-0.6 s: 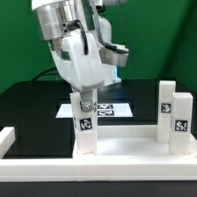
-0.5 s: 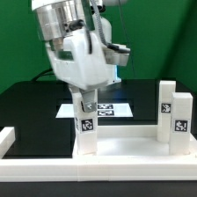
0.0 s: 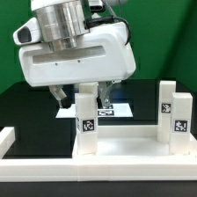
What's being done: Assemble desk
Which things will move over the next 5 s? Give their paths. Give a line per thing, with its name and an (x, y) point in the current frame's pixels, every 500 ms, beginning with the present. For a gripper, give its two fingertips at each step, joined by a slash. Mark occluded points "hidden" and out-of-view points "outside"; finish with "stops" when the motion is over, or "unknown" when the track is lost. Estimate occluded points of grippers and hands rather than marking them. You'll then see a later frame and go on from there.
white desk leg: (87, 124) (87, 125) (86, 125) (80, 124) (77, 124) (79, 123) (78, 123) (78, 123) (78, 123) (81, 123) (85, 124)
white desktop with attached legs: (135, 139) (135, 139) (135, 139) (132, 138) (127, 138) (127, 138) (127, 139) (127, 139) (128, 138) (130, 138) (134, 139)
gripper: (70, 107)/(100, 107) (67, 113)/(104, 107) (76, 111)/(93, 110) (78, 110)/(88, 111) (77, 109)/(82, 112) (88, 109)/(80, 115) (84, 109)/(95, 116) (63, 104)/(92, 105) (64, 105)/(91, 106) (78, 104)/(85, 107) (88, 106)/(86, 110)

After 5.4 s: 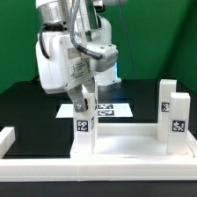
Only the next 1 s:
gripper: (88, 105)/(83, 110) (91, 104)/(81, 112) (86, 76)/(74, 79)

